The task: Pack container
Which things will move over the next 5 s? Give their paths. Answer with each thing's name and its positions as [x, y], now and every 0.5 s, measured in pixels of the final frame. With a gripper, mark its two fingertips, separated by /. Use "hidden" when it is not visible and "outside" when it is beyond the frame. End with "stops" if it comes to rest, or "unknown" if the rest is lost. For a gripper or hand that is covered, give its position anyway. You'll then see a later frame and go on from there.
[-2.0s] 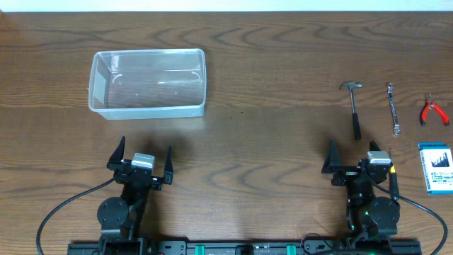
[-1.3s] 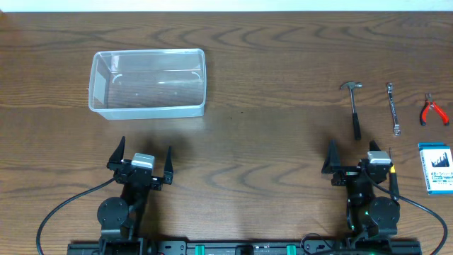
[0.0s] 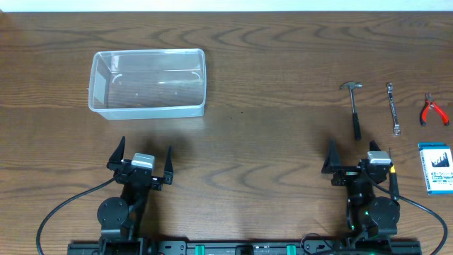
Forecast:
robot's right gripper: [332, 142]/[370, 142] [332, 142]/[370, 142] [332, 142]/[370, 142] [333, 141]/[369, 142] [337, 137]/[366, 142] [312, 149]/[339, 141] [323, 128]/[359, 126] [296, 100]/[333, 97] [260, 85]/[296, 78] [232, 74]/[269, 65] [215, 76]/[250, 66]

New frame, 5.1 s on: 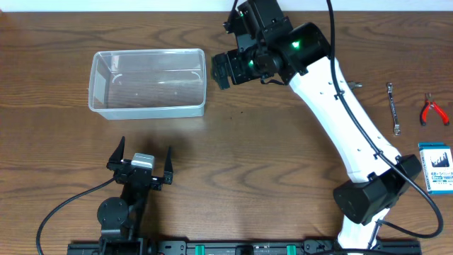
clear plastic container: [148, 84] [148, 84] [148, 84] [148, 84] [148, 84] [148, 84] [148, 84] [148, 84] [151, 84] [159, 86] [164, 89]
robot's right gripper: [212, 76]/[247, 65] [204, 72]/[237, 65] [197, 93]/[230, 84] [196, 97]/[229, 87] [193, 95]/[225, 88] [200, 87]/[232, 84] [201, 85]/[233, 83] [201, 89]/[233, 86] [206, 92]/[227, 90] [215, 91]/[215, 91] [222, 90]/[223, 90]

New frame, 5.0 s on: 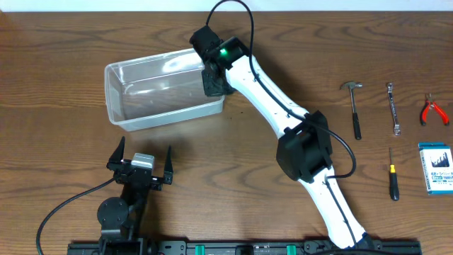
clear plastic container: [164, 89] [197, 69] [223, 88] [249, 107] [266, 118] [268, 119] [267, 123] [266, 126] stops
robot's right gripper: [222, 90]/[223, 90] [255, 66]/[255, 66] [270, 58]/[270, 58] [335, 97]/[335, 97] [327, 122]/[327, 122] [326, 124]/[326, 124] [322, 136]/[322, 136] [324, 141]/[324, 141] stops

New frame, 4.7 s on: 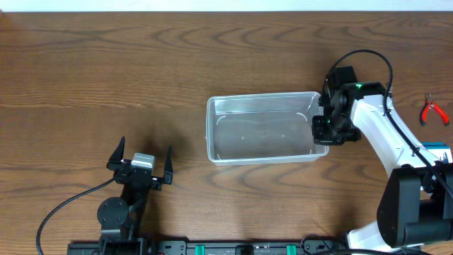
robot's right gripper: [323, 143]/[324, 143] [322, 146]/[322, 146] [323, 146]/[323, 146] [323, 146]/[323, 146] [321, 148]/[326, 148] [318, 149]/[330, 149] [310, 127]/[343, 127] [338, 107]/[379, 108] [351, 82]/[393, 82] [364, 73]/[400, 75] [358, 85]/[391, 88]

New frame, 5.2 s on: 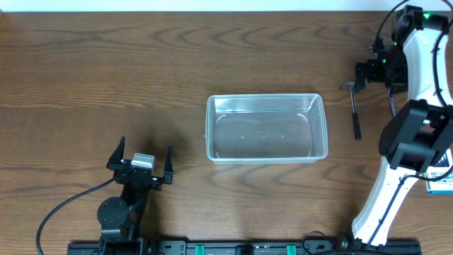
robot's right gripper: [357, 91]/[390, 93] [350, 86]/[383, 84] [341, 96]/[373, 95] [338, 100]/[369, 99] [339, 98]/[369, 98] [339, 96]/[369, 96] [338, 99]/[368, 99] [337, 99]/[367, 99] [340, 98]/[364, 98] [346, 97]/[358, 97] [353, 97]/[353, 97]

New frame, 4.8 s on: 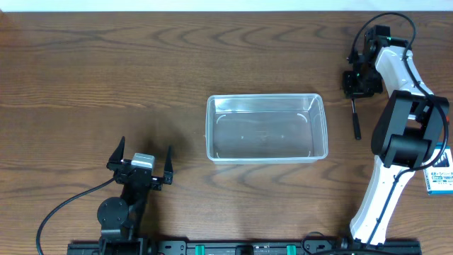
small hammer with black handle: [354, 109] [357, 105] [353, 78] [312, 79] [285, 98] [281, 110] [279, 122] [280, 129] [279, 129] [278, 131] [276, 133]
robot's right gripper: [349, 97]/[355, 97] [353, 100]/[354, 100] [367, 51]/[367, 51] [280, 74]/[280, 74] [269, 96]/[269, 96] [264, 107]/[264, 107] [262, 122]/[262, 122] [264, 130]/[264, 130] [263, 131]/[263, 131] [260, 133]/[260, 133] [259, 133]/[259, 133]

